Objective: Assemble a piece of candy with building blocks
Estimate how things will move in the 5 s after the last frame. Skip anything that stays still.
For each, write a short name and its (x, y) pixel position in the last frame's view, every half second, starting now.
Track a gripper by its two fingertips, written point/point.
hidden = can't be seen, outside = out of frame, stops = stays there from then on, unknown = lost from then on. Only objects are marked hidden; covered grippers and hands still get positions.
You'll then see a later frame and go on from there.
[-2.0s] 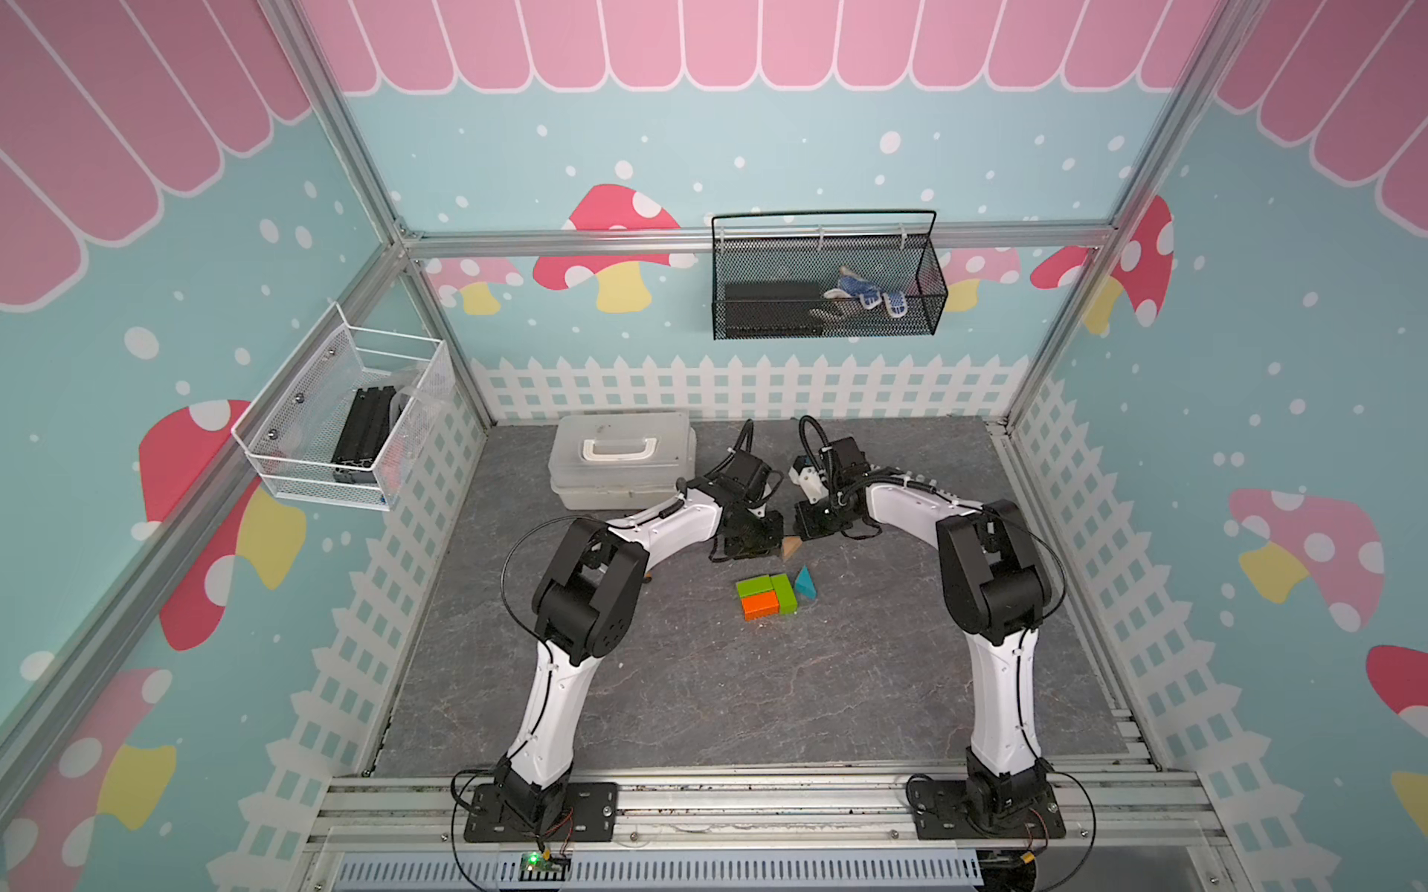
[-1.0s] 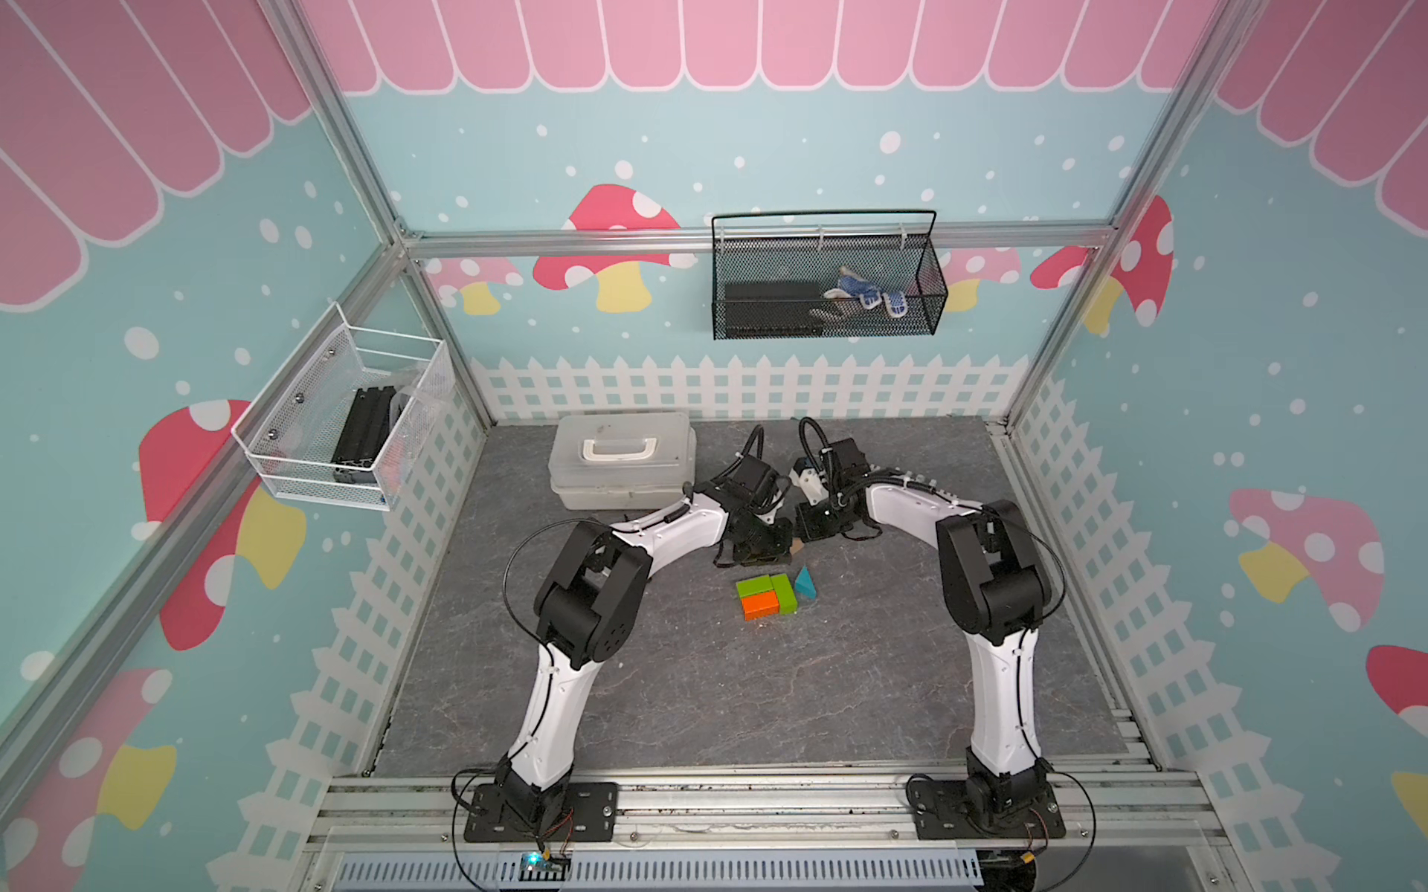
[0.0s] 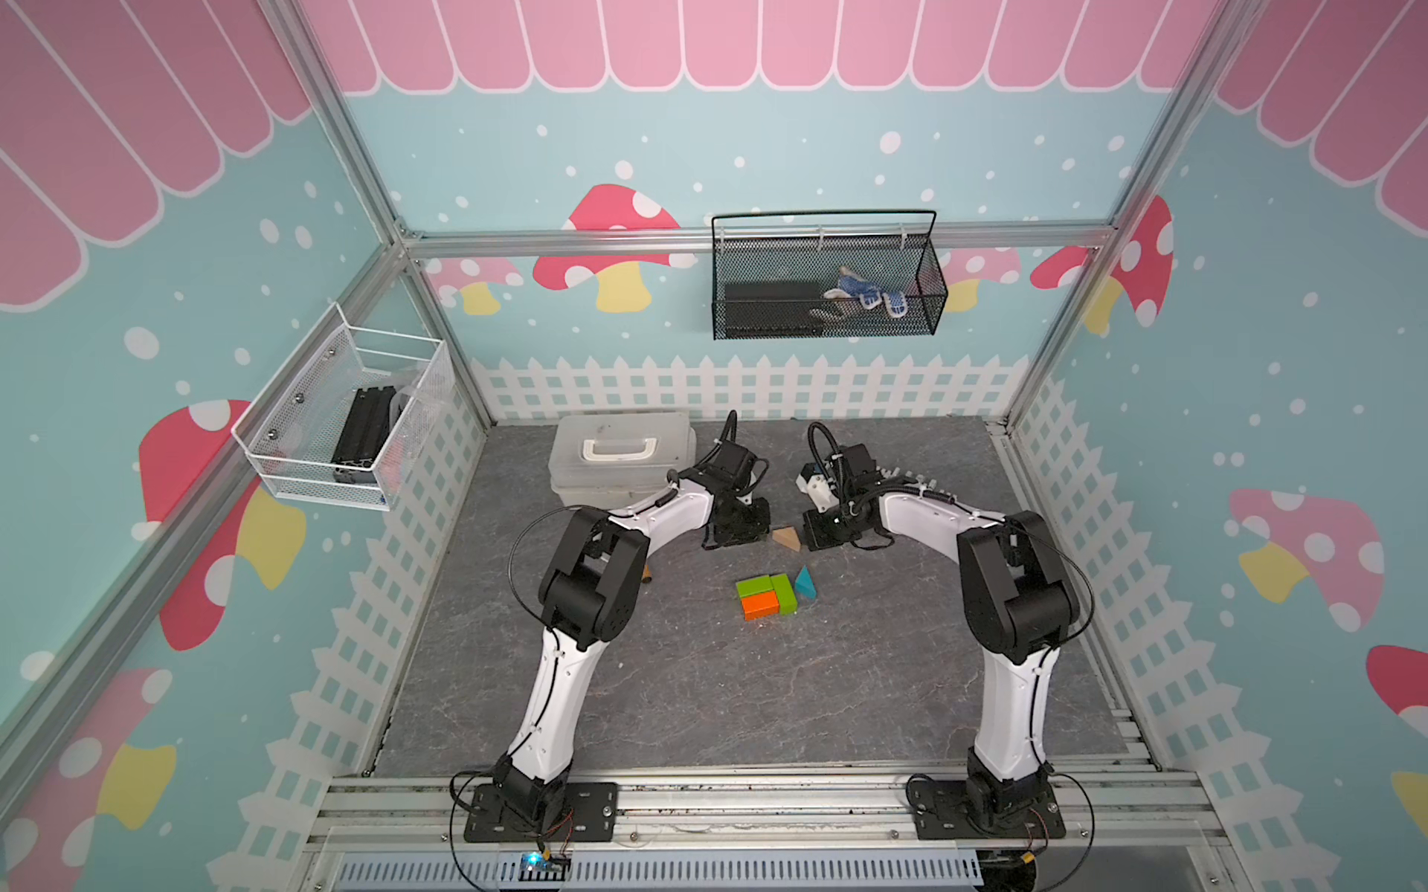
tan wooden triangle block: (785, 537) (781, 537) (779, 539) (779, 540) (779, 542) (779, 544) (779, 544) (779, 544) (779, 544) hidden (701, 615)
left gripper: (765, 540)/(768, 529) (767, 538)/(769, 527) (762, 533)/(764, 520) (767, 532)/(781, 526) (772, 539)/(792, 537) (772, 544)/(790, 542) (772, 544)/(790, 543) (772, 544)/(790, 544) (747, 546)/(763, 543) (696, 565)/(710, 555) (698, 620)/(714, 608)
right gripper: (810, 549)/(806, 535) (796, 553)/(790, 540) (814, 542)/(807, 529) (850, 544)/(842, 529) (867, 551)/(858, 535) (869, 551)/(860, 536) (867, 553)/(858, 537) (865, 554)/(856, 539) stops

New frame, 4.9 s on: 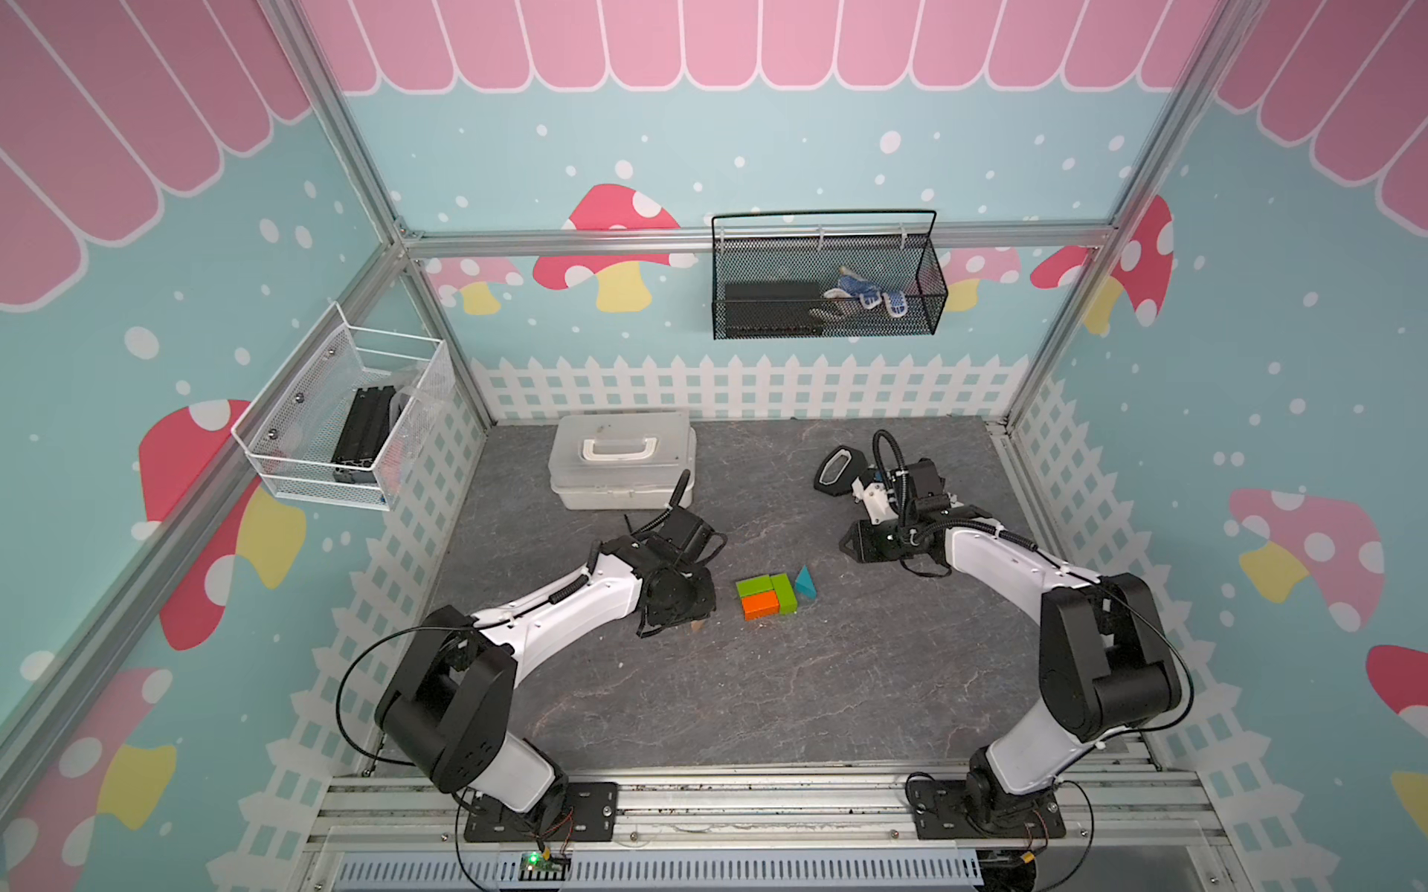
tan wooden triangle block: (696, 615) (718, 612) (725, 607) stops
left gripper: (694, 620)/(710, 609) (716, 618)/(730, 605) (723, 614)/(736, 600) (723, 607)/(738, 594) (681, 607)/(695, 591) (694, 617)/(702, 604) (708, 615)/(714, 603) stops
right gripper: (857, 560)/(848, 546) (857, 562)/(848, 548) (857, 562)/(848, 549) (855, 564)/(846, 551) (846, 573)/(837, 559) (826, 588)/(818, 575) (817, 587)/(812, 574) (813, 581)/(806, 569) (811, 585)/(804, 572) stops

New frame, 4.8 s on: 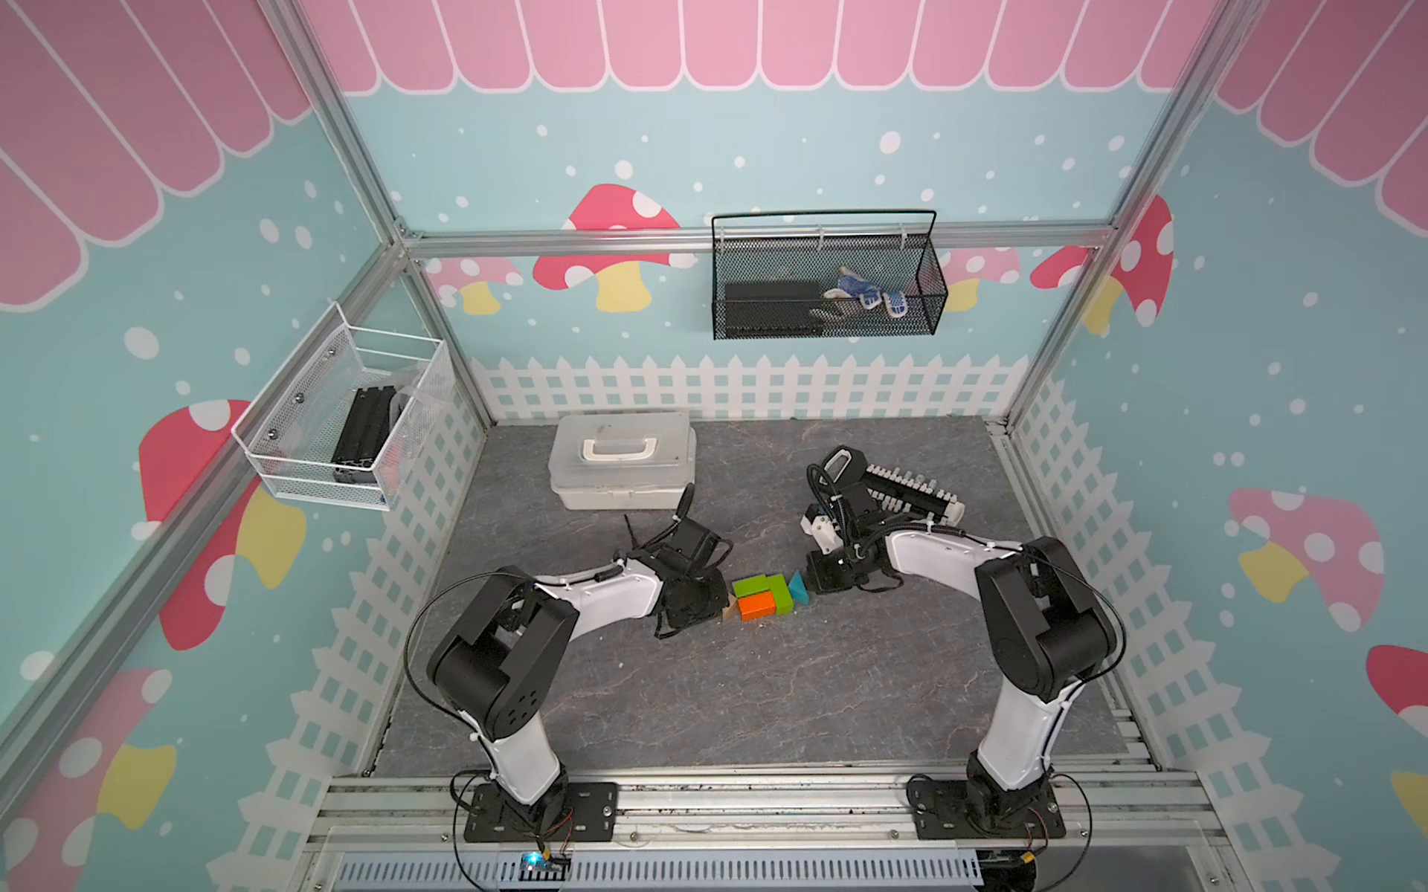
left gripper: (723, 611)/(727, 600) (704, 608)/(708, 597) (657, 582)/(663, 568) (654, 570)/(659, 554) (722, 601)/(723, 587) (741, 622)/(739, 604) (744, 621)/(741, 603) (745, 620)/(741, 602) (743, 622)/(739, 604) (699, 606)/(696, 587) (655, 590)/(654, 569)
right gripper: (812, 595)/(806, 582) (817, 594)/(810, 580) (832, 569)/(824, 554) (808, 551)/(798, 536) (746, 566)/(735, 552) (749, 573)/(738, 560) (752, 574)/(741, 562) (754, 575)/(743, 564) (754, 580)/(743, 566) (820, 586)/(812, 569) (886, 593)/(882, 571)

